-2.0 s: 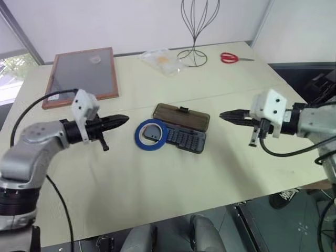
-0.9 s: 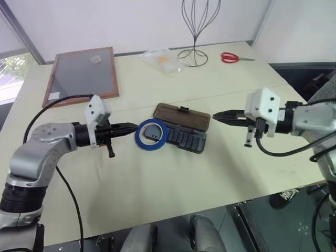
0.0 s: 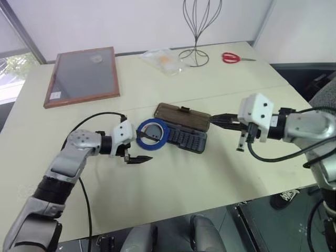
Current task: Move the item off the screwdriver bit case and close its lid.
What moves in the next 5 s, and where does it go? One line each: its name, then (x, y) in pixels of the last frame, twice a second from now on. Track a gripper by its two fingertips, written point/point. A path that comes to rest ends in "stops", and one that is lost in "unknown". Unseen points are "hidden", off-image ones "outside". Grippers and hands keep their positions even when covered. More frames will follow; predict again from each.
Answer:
blue tape roll: (152, 135) (152, 135) (142, 121) (73, 111) (37, 144) (27, 152) (27, 152) (26, 154) (25, 155) (24, 156) (22, 157)
left gripper: (159, 140)/(153, 158) (154, 144)/(152, 151) (147, 131)/(147, 134) (83, 116)/(86, 118) (44, 143)/(50, 146) (35, 127)/(70, 125) (69, 100)/(101, 105) (100, 110)/(123, 119) (131, 119)/(146, 133) (143, 120)/(156, 135) (142, 119)/(155, 134)
right gripper: (209, 119)/(209, 120) (208, 120)/(208, 121) (208, 120)/(208, 122) (200, 120)/(200, 121) (194, 120)/(194, 121) (195, 116)/(195, 118) (200, 108)/(198, 112) (204, 106)/(196, 112) (207, 104)/(194, 113) (211, 104)/(192, 113) (213, 108)/(193, 115)

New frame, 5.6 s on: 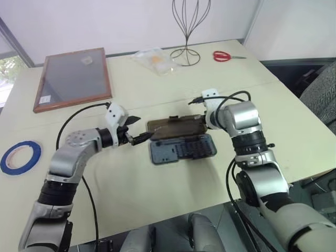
screwdriver bit case with tinted lid: (180, 140) (181, 145) (178, 157) (179, 159) (181, 160) (182, 161) stops
left gripper: (141, 118)/(154, 133) (137, 112)/(151, 127) (136, 111)/(151, 125) (137, 111)/(151, 126) (137, 112)/(151, 127) (143, 119)/(154, 131) (159, 147)/(159, 149) (157, 183)/(157, 185) (159, 178)/(159, 180) (166, 175)/(165, 177) (168, 175)/(167, 177)
right gripper: (216, 112)/(195, 118) (216, 117)/(195, 124) (211, 124)/(190, 132) (212, 125)/(192, 134) (214, 127)/(194, 135) (216, 123)/(196, 131) (212, 108)/(193, 113) (189, 113)/(171, 121) (191, 118)/(174, 127) (198, 123)/(184, 132) (199, 126)/(187, 135)

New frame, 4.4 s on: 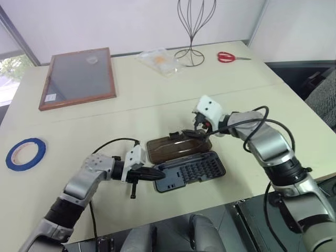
left gripper: (165, 175)/(165, 177) (167, 175)/(167, 177) (168, 175)/(168, 177) (169, 175)/(168, 177) (168, 175)/(168, 177) (160, 169)/(160, 171) (150, 159)/(150, 161) (149, 148)/(150, 150) (152, 140)/(153, 141) (160, 140)/(160, 142) (160, 145)/(160, 147)
right gripper: (197, 122)/(182, 131) (199, 125)/(187, 135) (198, 126)/(187, 136) (190, 127)/(184, 137) (186, 129)/(184, 139) (188, 131)/(190, 144) (193, 132)/(197, 148) (192, 132)/(196, 147) (192, 132)/(195, 146) (195, 120)/(197, 136) (202, 100)/(200, 117)

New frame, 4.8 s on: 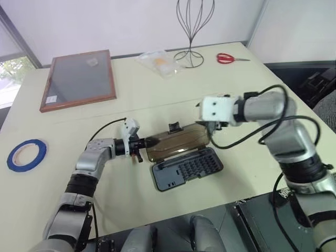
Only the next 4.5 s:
screwdriver bit case with tinted lid: (183, 156) (182, 161) (185, 167) (188, 171) (188, 172) (188, 172) (188, 172) (189, 172) (187, 170) (187, 170)
left gripper: (160, 140)/(160, 142) (160, 152)/(160, 154) (166, 158)/(165, 160) (171, 176)/(170, 178) (170, 162)/(170, 163) (175, 151)/(175, 152) (182, 152)/(182, 153) (184, 156)/(183, 157) (180, 157)/(179, 159) (180, 155)/(180, 157)
right gripper: (196, 106)/(195, 122) (211, 93)/(207, 109) (211, 92)/(207, 108) (208, 103)/(204, 119) (198, 131)/(196, 139) (195, 162)/(195, 165) (199, 177)/(199, 179) (200, 181)/(200, 183) (195, 179)/(195, 181) (196, 177)/(196, 179)

